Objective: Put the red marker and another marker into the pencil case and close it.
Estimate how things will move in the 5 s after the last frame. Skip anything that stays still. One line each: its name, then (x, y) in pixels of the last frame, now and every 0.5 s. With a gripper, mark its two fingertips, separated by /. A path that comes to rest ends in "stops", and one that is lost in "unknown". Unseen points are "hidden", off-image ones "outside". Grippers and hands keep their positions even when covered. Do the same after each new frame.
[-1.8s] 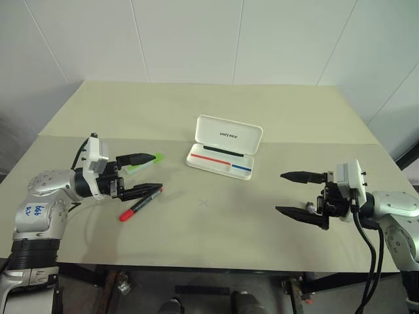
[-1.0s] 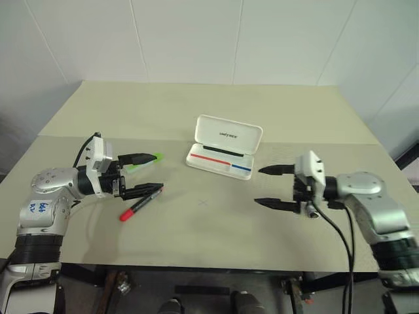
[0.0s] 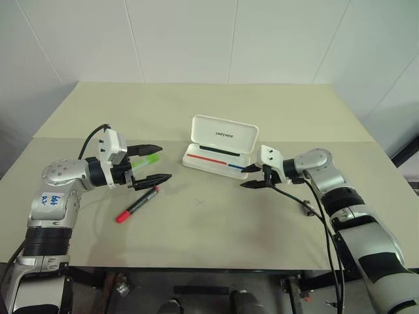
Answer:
white pencil case: (223, 148) (219, 147) (215, 155) (214, 161) (222, 174) (226, 185) stops
left gripper: (163, 148)/(172, 175) (162, 151)/(173, 178) (160, 149)/(171, 176) (158, 148)/(170, 175) (158, 151)/(169, 178) (158, 153)/(169, 180) (158, 153)/(170, 180) (158, 153)/(170, 180) (155, 156)/(165, 183) (144, 164)/(154, 191) (130, 182)/(142, 205)
right gripper: (241, 171)/(240, 185) (236, 172)/(236, 185) (233, 175)/(233, 181) (236, 182)/(236, 186) (245, 201)/(245, 205) (248, 212)/(249, 216) (247, 213)/(248, 217) (243, 212)/(244, 222) (248, 198)/(250, 221) (259, 177)/(262, 212) (260, 176)/(262, 214)

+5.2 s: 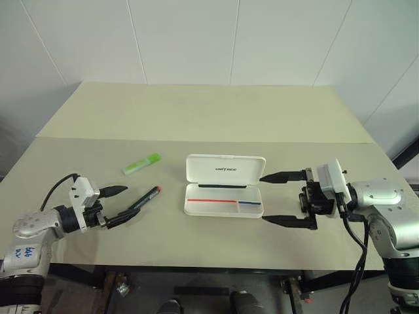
red marker: (139, 204) (141, 203) (140, 200) (146, 192) (174, 191) (199, 188) (214, 189) (219, 193) stops
left gripper: (128, 188)/(141, 209) (134, 195)/(146, 207) (138, 195)/(145, 201) (146, 188)/(151, 195) (175, 186)/(177, 195) (199, 183)/(201, 192) (215, 182)/(217, 194) (223, 179)/(225, 201) (217, 179)/(219, 207) (165, 168)/(173, 193) (122, 154)/(139, 170)
right gripper: (259, 179)/(261, 217) (260, 177)/(262, 215) (262, 180)/(264, 217) (266, 180)/(267, 216) (271, 182)/(270, 217) (277, 186)/(272, 221) (277, 186)/(270, 221) (277, 184)/(269, 219) (273, 182)/(266, 217) (267, 181)/(262, 215) (264, 180)/(260, 214)

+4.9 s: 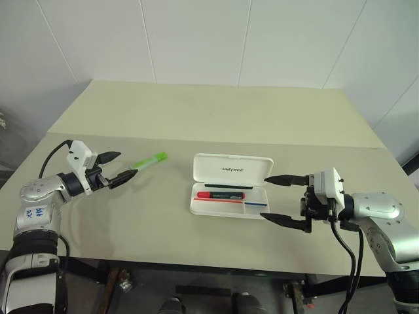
green highlighter: (149, 162) (149, 162) (149, 162) (151, 164) (156, 172) (178, 180) (212, 188) (222, 199) (220, 207) stops
left gripper: (121, 153)/(138, 170) (127, 158)/(145, 170) (136, 163)/(151, 173) (141, 167)/(149, 172) (146, 173)/(154, 180) (167, 179)/(171, 188) (200, 183)/(201, 196) (209, 192)/(211, 205) (211, 196)/(211, 212) (217, 187)/(215, 212) (205, 178)/(202, 208)
right gripper: (264, 179)/(260, 214) (267, 180)/(261, 214) (272, 180)/(265, 214) (273, 179)/(266, 213) (271, 179)/(264, 214) (271, 176)/(265, 212) (283, 183)/(278, 217) (295, 187)/(289, 220) (291, 184)/(282, 217) (301, 181)/(285, 204) (321, 190)/(298, 202)

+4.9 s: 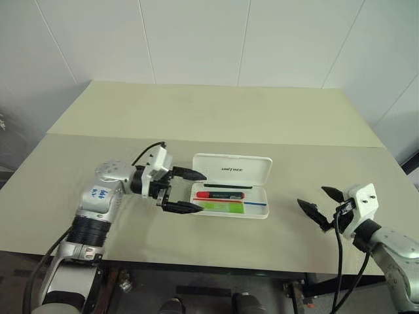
white pencil case: (229, 186) (229, 186) (229, 186) (229, 186) (229, 186) (229, 186) (229, 186) (229, 186) (229, 186) (229, 188) (229, 197)
small gray eraser: (316, 211) (316, 211) (312, 207) (274, 204) (257, 204) (253, 207) stops
left gripper: (207, 179)/(204, 209) (196, 175)/(193, 205) (195, 167)/(192, 199) (193, 170)/(191, 202) (191, 172)/(189, 204) (189, 172)/(188, 204) (185, 168)/(184, 198) (179, 165)/(180, 185) (181, 154)/(182, 162) (192, 153)/(192, 155) (201, 175)/(201, 177)
right gripper: (321, 187)/(297, 200) (322, 204)/(300, 210) (314, 202)/(304, 205) (268, 201)/(267, 207) (250, 201)/(250, 208) (248, 195)/(249, 215) (263, 177)/(261, 205) (280, 163)/(275, 192) (283, 167)/(277, 196) (285, 170)/(278, 198) (285, 170)/(277, 199)

